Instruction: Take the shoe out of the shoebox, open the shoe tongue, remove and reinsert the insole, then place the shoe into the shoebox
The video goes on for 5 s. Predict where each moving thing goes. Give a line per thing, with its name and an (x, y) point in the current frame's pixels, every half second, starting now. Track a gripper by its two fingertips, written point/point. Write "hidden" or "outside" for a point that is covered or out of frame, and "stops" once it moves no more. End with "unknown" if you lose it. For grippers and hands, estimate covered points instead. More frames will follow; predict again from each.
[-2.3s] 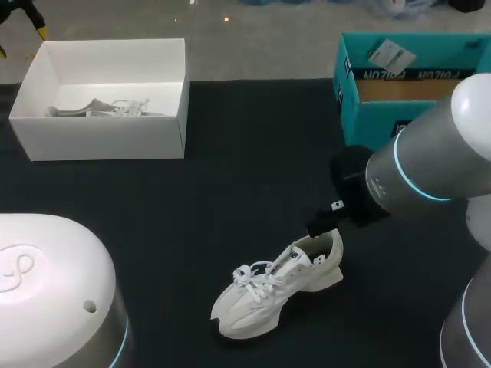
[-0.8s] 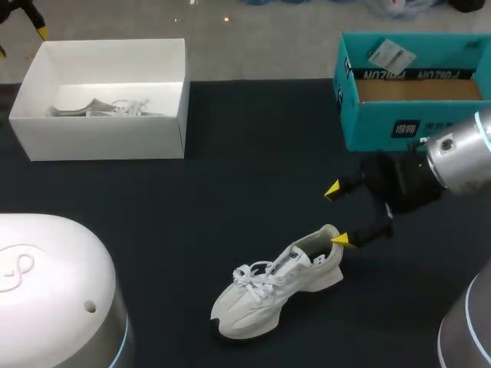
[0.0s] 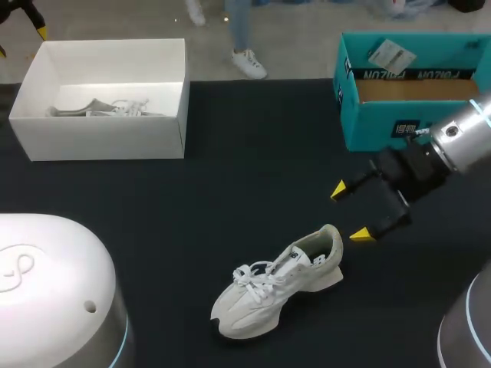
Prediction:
white sneaker: (278, 285) (278, 285) (278, 285) (278, 285) (278, 285) (277, 286) (276, 286) (279, 274) (283, 276) (286, 281) (288, 281)
blue and black insole: (279, 290) (279, 290) (279, 290) (279, 290) (279, 290) (278, 291) (278, 291) (280, 279) (284, 279) (287, 283) (290, 284)
robot's right gripper: (352, 238)/(335, 202) (349, 243)/(328, 210) (349, 248)/(331, 216) (346, 260)/(327, 228) (339, 269)/(319, 240) (333, 276)/(315, 246) (324, 279)/(308, 248) (324, 275)/(314, 247) (333, 282)/(332, 253) (332, 294)/(337, 263) (334, 299)/(341, 269)

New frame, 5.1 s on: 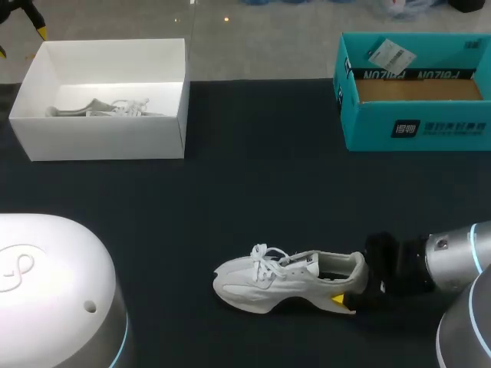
robot's left gripper: (43, 39)/(6, 55) (43, 39)/(6, 55) (43, 39)/(6, 55) (43, 39)/(6, 55) (50, 37)/(11, 51) (88, 47)/(54, 62) (88, 46)/(64, 64) (107, 43)/(98, 64) (130, 75)/(144, 98) (128, 80)/(153, 106) (127, 82)/(154, 107)

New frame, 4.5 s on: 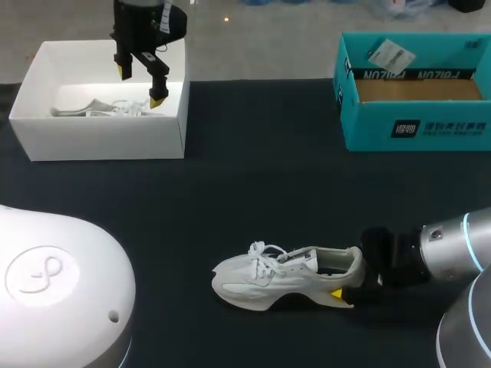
robot's left gripper: (128, 80)/(153, 106) (127, 82)/(154, 107) (169, 132)/(209, 148) (196, 178)/(239, 184) (229, 195)/(269, 209) (235, 193)/(274, 208) (259, 218)/(301, 232) (270, 227)/(312, 242) stops

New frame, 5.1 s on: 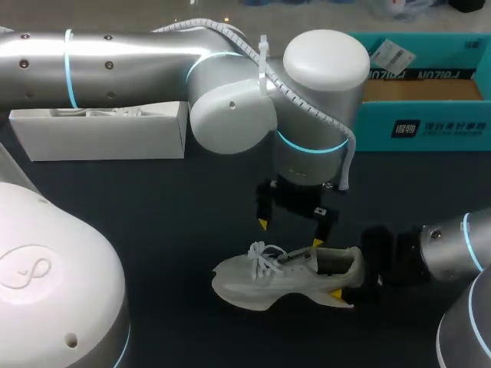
robot's left gripper: (270, 227)/(312, 242) (268, 239)/(311, 253) (279, 246)/(322, 260) (274, 256)/(316, 266) (262, 255)/(286, 258) (275, 255)/(277, 255) (233, 260)/(235, 259) (216, 273)/(218, 272) (212, 281)/(222, 278) (205, 271)/(244, 260) (213, 258)/(254, 262)

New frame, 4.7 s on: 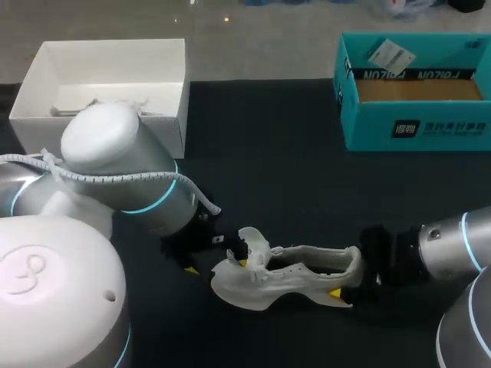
robot's left gripper: (201, 269)/(242, 262) (222, 255)/(260, 267) (232, 246)/(257, 278) (251, 241)/(256, 280) (265, 241)/(265, 249) (284, 253)/(284, 254) (291, 248)/(291, 248) (307, 250)/(307, 251) (316, 273)/(316, 273) (306, 278)/(306, 279) (304, 288)/(304, 288)

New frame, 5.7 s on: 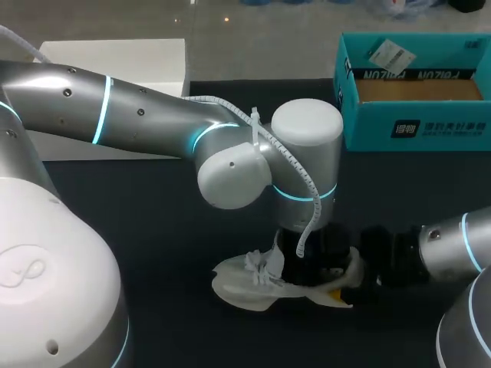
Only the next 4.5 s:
blue and black insole: (288, 281) (288, 280) (290, 272) (292, 262) (294, 264) (297, 267) (298, 266) (299, 265) (301, 261) (304, 255)
robot's left gripper: (298, 278)/(298, 295) (296, 282)/(296, 284) (296, 269)/(296, 270) (289, 252)/(290, 253) (294, 252)/(295, 264) (303, 252)/(305, 272) (312, 248)/(314, 265) (318, 257)/(320, 272) (324, 257)/(324, 259) (324, 239)/(324, 242)

